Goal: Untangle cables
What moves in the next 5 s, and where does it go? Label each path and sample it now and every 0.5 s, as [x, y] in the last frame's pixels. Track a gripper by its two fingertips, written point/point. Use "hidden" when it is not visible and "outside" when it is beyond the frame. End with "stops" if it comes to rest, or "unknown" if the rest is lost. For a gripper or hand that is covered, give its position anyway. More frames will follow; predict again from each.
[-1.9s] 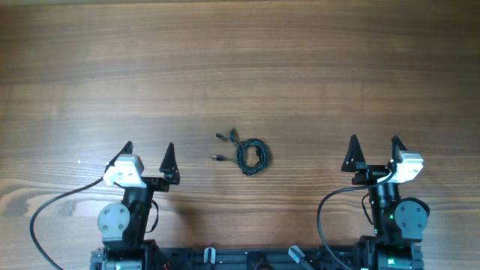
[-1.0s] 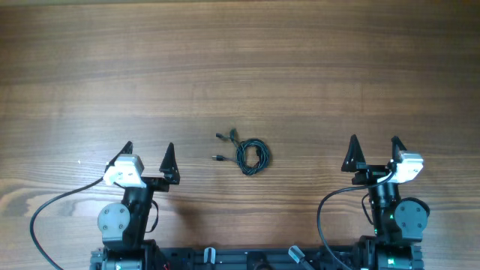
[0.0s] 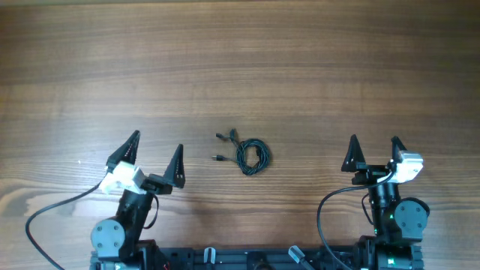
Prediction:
black cable bundle: [247, 154] [247, 154] [247, 154] [247, 154] [250, 146] [254, 135] [258, 131] [260, 128] [258, 130] [241, 103] [237, 95]
robot's left gripper: [139, 131]/[179, 144] [155, 91]/[190, 100] [230, 91]/[254, 117] [234, 109]/[246, 132] [254, 137]/[254, 139] [247, 120]/[247, 120] [222, 107]/[244, 107] [243, 116]/[254, 121] [249, 122]/[251, 123] [228, 93]/[228, 93] [224, 82]/[224, 82]
robot's right gripper: [354, 136]/[393, 137] [354, 136]/[393, 137] [354, 136]/[393, 137] [354, 136]/[393, 137] [354, 136]/[392, 137] [354, 136]/[392, 137] [354, 136]/[392, 137] [354, 136]/[393, 137] [354, 136]/[392, 137] [354, 135]/[384, 139] [332, 137]/[350, 142]

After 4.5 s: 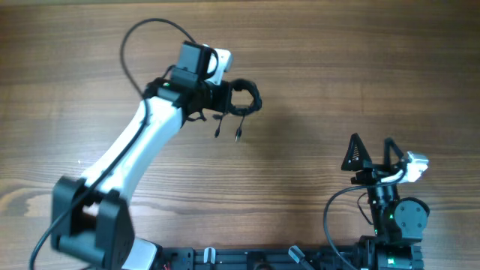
black cable bundle: [241, 103] [237, 95] [233, 87] [229, 82] [227, 87] [242, 89] [253, 93] [254, 101] [248, 107] [245, 111] [252, 110]
robot's left gripper: [228, 93]/[228, 93] [224, 82]/[224, 82] [220, 86]/[220, 86] [222, 95]/[222, 95] [211, 92]/[211, 92] [234, 96]/[234, 96] [244, 100]/[244, 100] [238, 107]/[238, 107] [222, 100]/[222, 100] [228, 112]/[228, 112] [230, 96]/[230, 96]
robot's right gripper: [354, 135]/[384, 139] [332, 137]/[350, 142] [248, 103]/[274, 89] [232, 103]/[244, 97] [230, 111]/[231, 110] [248, 96]/[248, 96] [252, 95]/[253, 95] [241, 91]/[274, 91] [291, 96]/[321, 90] [277, 103]/[288, 85] [275, 109]/[285, 90]

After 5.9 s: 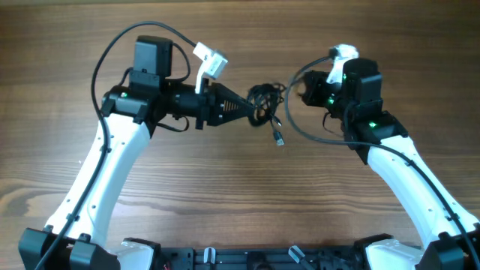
black cable bundle: [265, 106] [266, 107] [265, 110] [266, 117] [267, 120] [268, 119] [270, 117] [271, 117] [283, 108] [281, 108] [271, 105]
robot's left gripper: [253, 109]/[253, 109] [253, 107]/[253, 107] [256, 104]/[256, 105] [266, 106]/[266, 106] [269, 103]/[269, 103] [273, 98]/[273, 99] [273, 100]/[273, 100] [273, 97]/[273, 98] [255, 86]/[274, 116] [266, 91]/[279, 110] [265, 86]/[265, 86]
robot's right gripper: [308, 75]/[309, 75] [302, 96]/[337, 94] [281, 79]/[301, 76] [270, 107]/[277, 98] [266, 117]/[270, 111] [311, 101]/[321, 104] [293, 108]/[295, 94] [274, 112]/[273, 106] [289, 98]/[288, 97] [278, 104]/[277, 104] [275, 91]/[280, 84]

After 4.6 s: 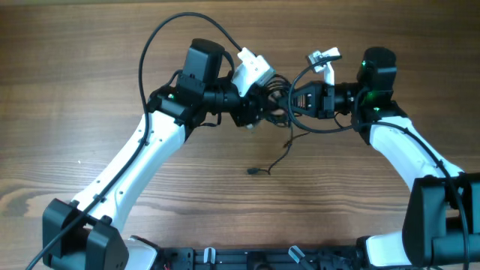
black cable bundle: [280, 109] [269, 104] [259, 98] [245, 89] [251, 95] [258, 93] [258, 93] [265, 98] [259, 98] [246, 97] [233, 94]
robot's left gripper: [269, 93]/[278, 106] [259, 84]/[259, 85] [247, 82]/[247, 82] [233, 75]/[233, 75] [241, 84]/[241, 84] [254, 83]/[254, 83] [242, 82]/[242, 82] [255, 89]/[255, 89] [258, 90]/[258, 90] [239, 82]/[242, 82] [225, 78]/[225, 78]
robot's right gripper: [279, 103]/[279, 102] [276, 83]/[283, 80] [273, 89]/[289, 89] [264, 109]/[274, 108] [268, 91]/[286, 89] [267, 91]/[285, 87] [270, 98]/[275, 85] [263, 81]/[275, 77] [300, 85]/[325, 98] [296, 90]/[315, 97] [254, 103]/[269, 103]

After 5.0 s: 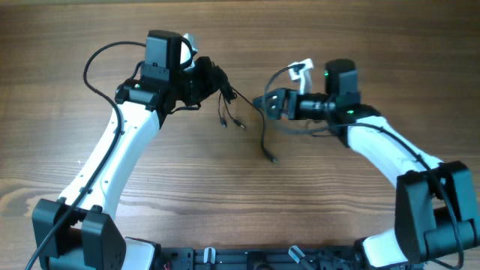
black cable bundle: [233, 94] [245, 103] [250, 107] [253, 115] [243, 116] [228, 111] [216, 106] [204, 94] [214, 93] [227, 91] [236, 98]
robot's left gripper: [225, 78]/[225, 78] [244, 86]/[244, 86] [203, 80]/[221, 71] [234, 95]/[246, 104] [241, 98]/[242, 99] [216, 92]/[217, 92] [208, 86]/[209, 86] [188, 79]/[189, 79] [199, 75]/[200, 74] [210, 72]/[211, 72] [226, 80]/[227, 81]
robot's right gripper: [254, 103]/[269, 103] [231, 95]/[248, 86] [249, 91]/[250, 91] [250, 108]/[250, 108] [244, 115]/[244, 114] [242, 95]/[254, 97] [225, 101]/[234, 108] [227, 109]/[247, 124] [276, 113]/[300, 133] [231, 95]/[244, 106] [235, 97]/[244, 109]

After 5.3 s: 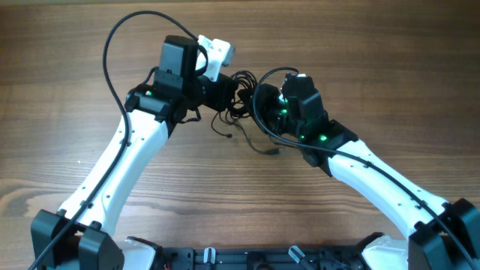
black cable bundle: [241, 103] [244, 87] [243, 85] [243, 84] [249, 89] [237, 71] [215, 38] [233, 67] [256, 86] [237, 83] [239, 74]
robot's left gripper: [234, 84]/[236, 85] [219, 86]/[220, 86] [195, 72]/[195, 72] [232, 84]/[232, 84] [257, 101]/[257, 101] [210, 82]/[210, 82] [192, 49]/[192, 49] [230, 68]/[230, 68] [244, 81]/[244, 81] [204, 80]/[205, 80] [217, 64]/[217, 64]
robot's right gripper: [240, 93]/[248, 106] [275, 80]/[275, 81] [291, 93]/[302, 107] [250, 90]/[263, 95] [256, 87]/[257, 88] [271, 77]/[271, 77] [274, 112]/[289, 122] [257, 91]/[267, 108] [269, 95]/[271, 101] [275, 94]/[276, 94] [283, 106]/[303, 113]

